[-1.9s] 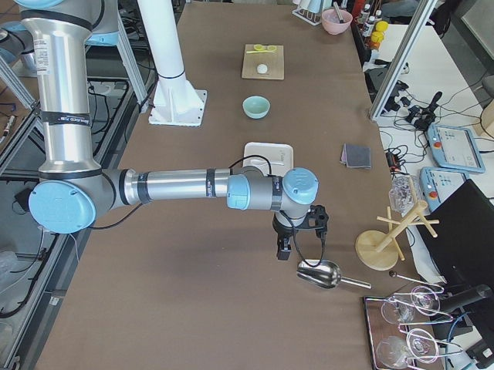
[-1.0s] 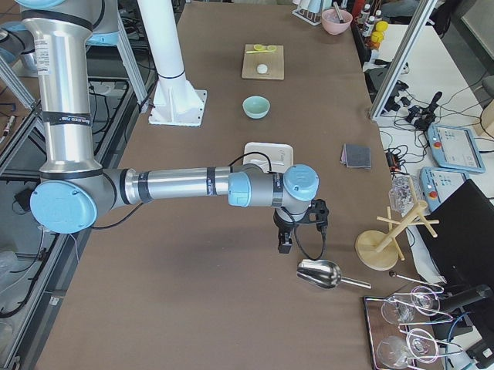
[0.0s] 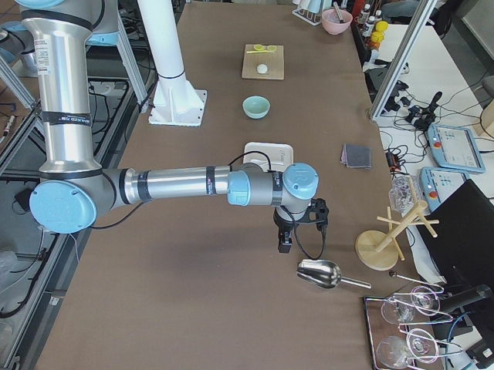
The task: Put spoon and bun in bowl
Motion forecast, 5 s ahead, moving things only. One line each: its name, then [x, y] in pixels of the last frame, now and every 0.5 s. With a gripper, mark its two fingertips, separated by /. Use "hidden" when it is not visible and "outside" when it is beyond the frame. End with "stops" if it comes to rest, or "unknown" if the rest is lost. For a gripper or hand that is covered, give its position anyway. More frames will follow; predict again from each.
white spoon: [265, 163] [265, 163] hidden hidden hidden [265, 163] [265, 163] [265, 163] [265, 163] [267, 153] [270, 139]
robot's left gripper: outside outside outside outside outside/[291, 4] [297, 2]/[294, 8] [297, 2]/[294, 8] [298, 2]/[295, 8] [298, 2]/[295, 8] [298, 2]/[295, 9] [293, 20]/[290, 25]
robot's right gripper: [280, 221]/[281, 247] [283, 219]/[283, 245] [286, 211]/[287, 236] [294, 182]/[301, 204] [293, 157]/[300, 176] [285, 147]/[290, 165] [276, 149]/[278, 165] [271, 153]/[272, 168] [270, 160]/[271, 169] [271, 160]/[271, 163] [275, 142]/[275, 145]

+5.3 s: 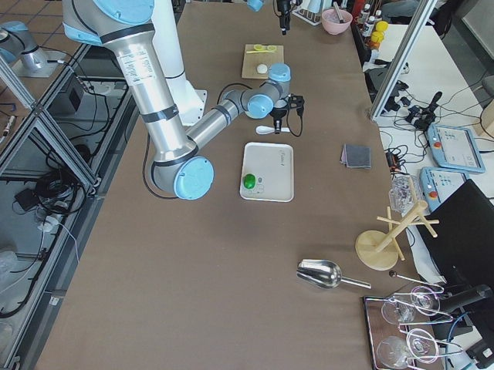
white spoon: [271, 130] [270, 113] [268, 107] [267, 102] [267, 101] [266, 100] [266, 99] [263, 98] [262, 100] [262, 103] [262, 106]
robot's left gripper: [286, 32]/[282, 36] [273, 46]/[270, 51] [266, 62]/[262, 68] [265, 64]/[262, 69] [264, 64]/[261, 69] [263, 66]/[261, 69] [262, 66]/[262, 67] [265, 63]/[265, 64] stops
robot's right gripper: [276, 130]/[277, 133] [275, 113]/[275, 116] [274, 106]/[274, 109] [272, 103]/[272, 105] [270, 101]/[270, 104] [269, 101]/[269, 103] [271, 100]/[270, 103] [268, 99]/[268, 101] [267, 100]/[267, 102] [266, 99]/[266, 102] [269, 89]/[268, 102]

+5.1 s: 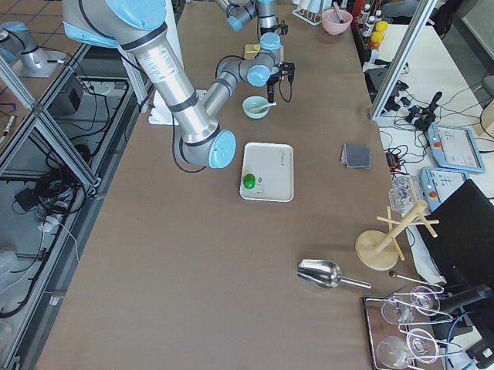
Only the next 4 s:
robot's left gripper: [269, 66]/[269, 66] [264, 76]/[263, 76] [259, 88]/[258, 88] [256, 94]/[256, 94] [264, 88]/[262, 91] [287, 57]/[285, 66] [303, 22]/[300, 33] [301, 0]/[300, 11] outside
robot's right gripper: [272, 88]/[271, 103] [280, 102]/[280, 117] [280, 107]/[282, 122] [279, 110]/[281, 125] [286, 123]/[290, 139] [295, 157]/[302, 175] [293, 190]/[299, 212] [291, 223]/[298, 248] [288, 229]/[292, 255]

